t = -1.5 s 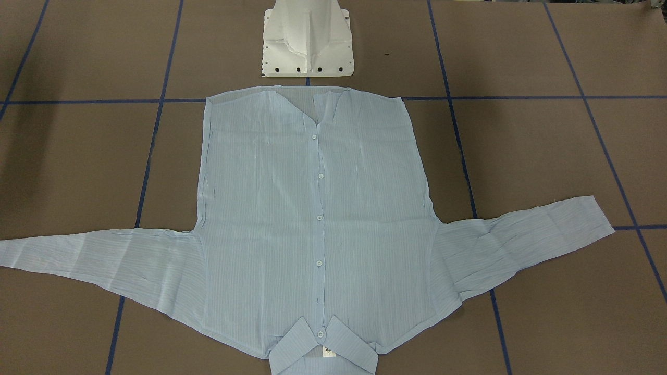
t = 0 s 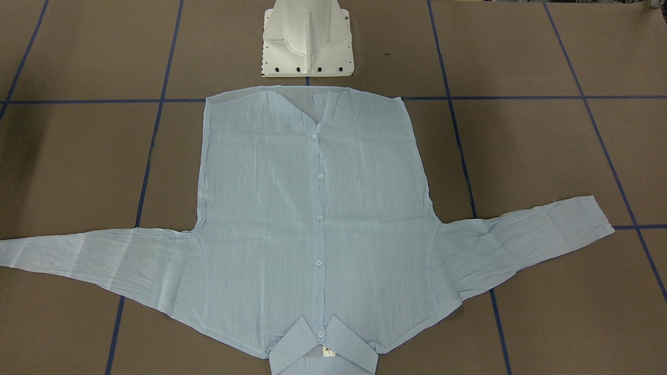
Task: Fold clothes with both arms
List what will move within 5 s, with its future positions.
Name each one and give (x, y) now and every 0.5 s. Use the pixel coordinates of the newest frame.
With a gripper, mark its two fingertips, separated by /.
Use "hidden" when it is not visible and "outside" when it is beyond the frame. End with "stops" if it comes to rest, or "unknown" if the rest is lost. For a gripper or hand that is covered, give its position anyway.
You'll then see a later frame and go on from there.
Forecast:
light blue button-up shirt: (316, 230) (316, 230) (316, 230) (316, 230) (316, 230) (316, 230) (319, 230) (322, 229) (330, 228) (339, 227) (342, 227)
robot's right gripper: outside outside outside (6, 254)/outside (6, 253)/outside outside outside (27, 269)/(26, 269) (167, 277)/(166, 277) (286, 260)/(285, 260) (337, 249)/(336, 249)

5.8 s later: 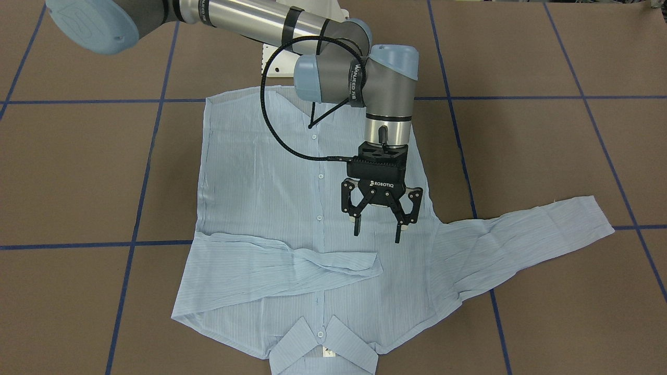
robot's left gripper: outside outside outside outside outside/(633, 198) (616, 207)/(594, 205) (604, 204)/(582, 202) (600, 199)/(578, 197) (595, 199)/(576, 197) stops
robot's right gripper: (393, 243)/(359, 237) (360, 260)/(317, 249) (317, 290)/(271, 280) (202, 293)/(146, 293) (38, 260)/outside outside outside stops

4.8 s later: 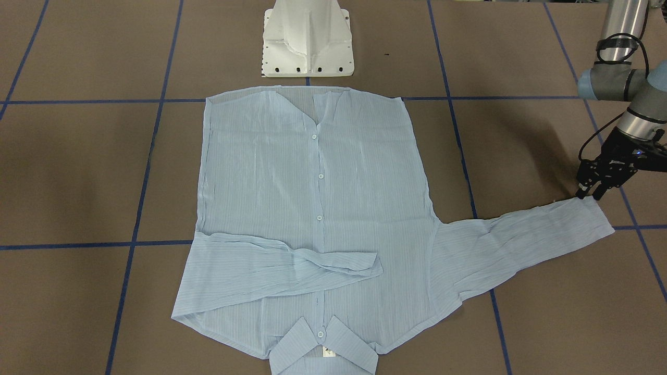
light blue button-up shirt: (342, 227) (342, 227) (342, 227) (336, 227) (328, 226) (319, 226) (315, 226) stops
robot's left gripper: (594, 199)/(578, 198) (592, 200)/(583, 200) (587, 201)/(587, 201) (575, 201)/(575, 201) (529, 202)/(528, 202) (415, 204)/(415, 204) (316, 204)/(316, 204) (280, 203)/(280, 203) (277, 196)/(258, 189) (329, 169)/(292, 156) (376, 137)/(340, 126)
robot's right gripper: outside outside outside outside outside outside outside outside outside (89, 190)/(39, 193) (178, 144)/(137, 143)

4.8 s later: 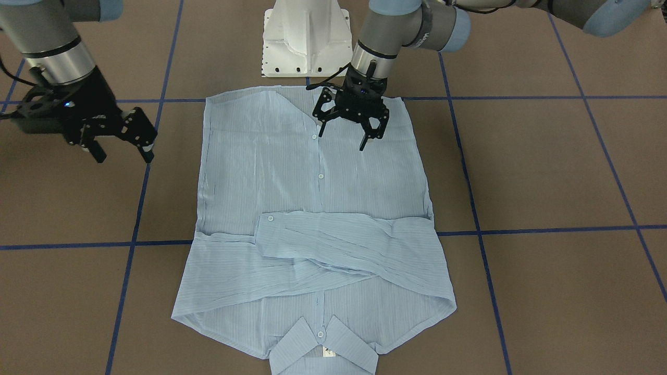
robot's left gripper: (358, 150)/(322, 137) (392, 115)/(358, 107) (405, 100)/(374, 98) (411, 100)/(384, 100) (408, 103)/(391, 103) (404, 103)/(397, 104) (399, 102)/(399, 102) (394, 101)/(394, 101) stops
robot's right gripper: (149, 162)/(105, 162) (204, 121)/(167, 119) (214, 109)/(178, 107) (215, 108)/(179, 106) (216, 107)/(180, 106) (217, 107)/(182, 105) (219, 105)/(184, 104) (215, 101)/(183, 101) (216, 104)/(193, 103) (215, 106)/(196, 105) (218, 102)/(201, 101)

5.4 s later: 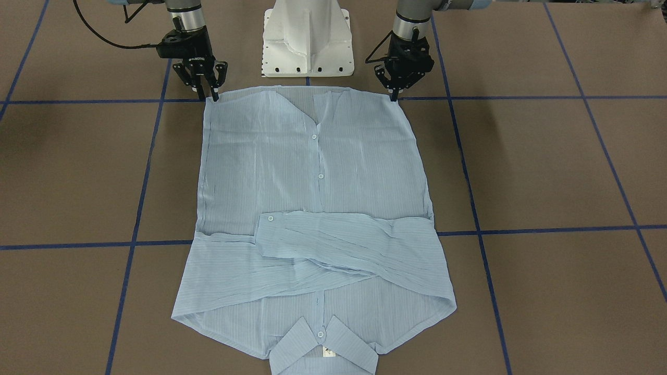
light blue button-up shirt: (313, 226) (313, 226) (313, 226) (308, 200) (303, 173) (298, 148) (299, 174) (300, 200) (301, 212) stops
robot's left gripper: (392, 101)/(392, 101) (393, 101)/(393, 101) (393, 100)/(393, 100) (391, 92)/(391, 92) (389, 32)/(389, 32) (395, 15)/(394, 15) (403, 96)/(402, 96) (430, 141)/(430, 141) (426, 218)/(426, 218) (429, 242)/(429, 242) (436, 238)/(414, 234)
robot's right gripper: (217, 101)/(203, 101) (215, 102)/(204, 102) (209, 104)/(208, 104) (208, 85)/(208, 85) (191, 18)/(191, 18) (185, 18)/(185, 18) (195, 70)/(195, 70) (176, 124)/(176, 124) (178, 210)/(178, 210) (172, 241)/(172, 241) (185, 241)/(165, 237)

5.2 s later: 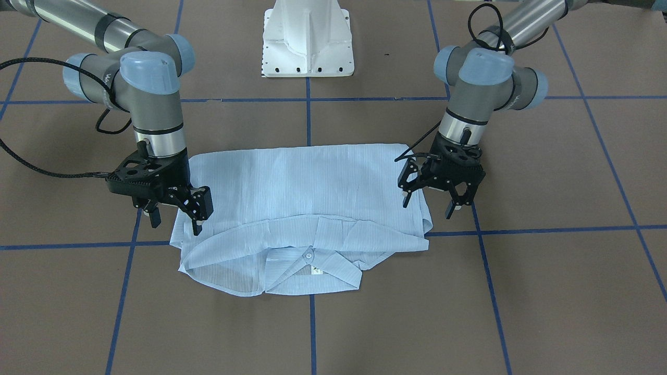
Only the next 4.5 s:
light blue button-up shirt: (301, 215) (301, 215) (301, 215) (302, 215) (310, 215) (318, 216) (345, 232) (379, 253) (380, 258) (381, 262)
robot's left gripper: (443, 219)/(407, 210) (436, 171)/(401, 161) (420, 156)/(389, 149) (413, 157)/(390, 151) (399, 154)/(398, 154) (417, 163)/(417, 162) (476, 218)/(475, 218) (495, 307)/(494, 307) (480, 352)/(471, 352) (507, 334)/(466, 326)
robot's right gripper: (195, 234)/(160, 228) (200, 230)/(159, 223) (201, 230)/(160, 223) (200, 230)/(159, 224) (200, 231)/(159, 224) (201, 230)/(161, 223) (205, 229)/(164, 223) (209, 227)/(169, 221) (222, 219)/(181, 214) (262, 214)/(221, 209)

